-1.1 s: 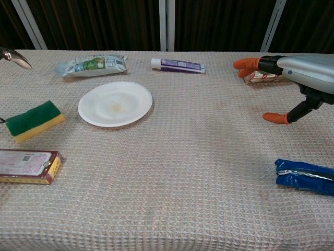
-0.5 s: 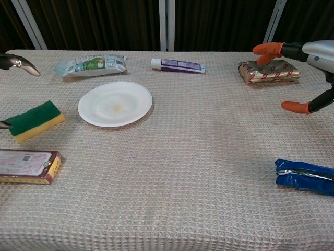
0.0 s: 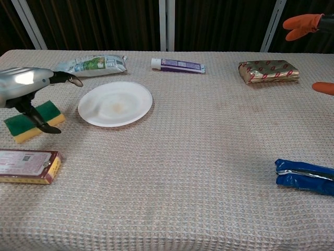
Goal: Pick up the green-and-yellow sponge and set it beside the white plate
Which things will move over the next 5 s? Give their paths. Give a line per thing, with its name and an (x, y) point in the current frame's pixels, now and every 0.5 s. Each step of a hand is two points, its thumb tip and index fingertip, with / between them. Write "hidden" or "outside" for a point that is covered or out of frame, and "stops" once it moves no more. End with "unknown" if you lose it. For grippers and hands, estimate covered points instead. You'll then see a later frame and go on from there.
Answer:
green-and-yellow sponge: (35, 121) (32, 121) (29, 121) (31, 119) (32, 111) (72, 92) (99, 96) (104, 100) (105, 93) (103, 99) (97, 102)
left robot hand: (61, 132)/(82, 86) (42, 131)/(54, 88) (31, 131)/(38, 96) (33, 128)/(37, 100) (36, 115)/(36, 98) (72, 97)/(76, 83) (96, 102)/(106, 88) (102, 106)/(111, 93) (103, 99)/(112, 86) (101, 104)/(111, 92) (97, 108)/(106, 95)
right robot hand: (313, 86)/(283, 25) (316, 91)/(287, 30) (318, 94)/(290, 34) (321, 95)/(293, 35) (326, 95)/(299, 35) (333, 91)/(309, 29) (333, 91)/(312, 28) (333, 90)/(314, 28) (333, 91)/(318, 29) (333, 91)/(320, 28) (333, 90)/(323, 28)

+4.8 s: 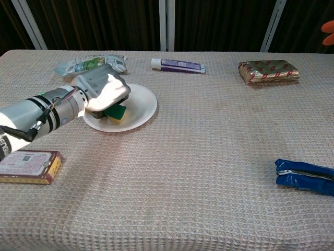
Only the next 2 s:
green-and-yellow sponge: (106, 110) (82, 89) (72, 94) (72, 101) (72, 101)
left robot hand: (104, 116)/(116, 104) (86, 97)/(92, 81) (66, 108)/(78, 72) outside outside

